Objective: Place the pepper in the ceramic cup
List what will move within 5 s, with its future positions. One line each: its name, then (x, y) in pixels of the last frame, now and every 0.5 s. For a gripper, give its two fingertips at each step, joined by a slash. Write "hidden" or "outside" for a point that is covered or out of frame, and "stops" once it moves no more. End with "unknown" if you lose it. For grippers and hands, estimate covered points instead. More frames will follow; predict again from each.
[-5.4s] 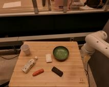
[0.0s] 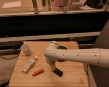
robot's right gripper: (53, 72)/(46, 61) (50, 74)/(43, 64) (47, 75)/(40, 66) (46, 76)/(39, 67) (45, 77)/(38, 67) (43, 76)/(38, 69) (41, 74)/(38, 70) (39, 69)/(39, 68) (39, 68)/(38, 67) (41, 73)/(37, 67) (39, 69)/(37, 66)

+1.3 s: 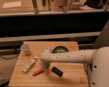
robot's right gripper: (46, 76)/(39, 66) (45, 76)/(39, 67) (44, 77)/(38, 68) (42, 76)/(38, 70) (40, 70)/(39, 69) (39, 67)/(39, 66) (40, 72)/(37, 68) (40, 73)/(36, 67) (39, 66)/(38, 65) (37, 71)/(35, 68) (40, 73)/(34, 64)

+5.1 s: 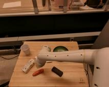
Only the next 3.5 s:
robot's right gripper: (40, 74)/(34, 63) (41, 75)/(35, 64) (41, 75)/(35, 64) (40, 75)/(35, 65) (40, 76)/(36, 65) (40, 75)/(36, 67) (38, 71)/(38, 70) (38, 71)/(38, 70)

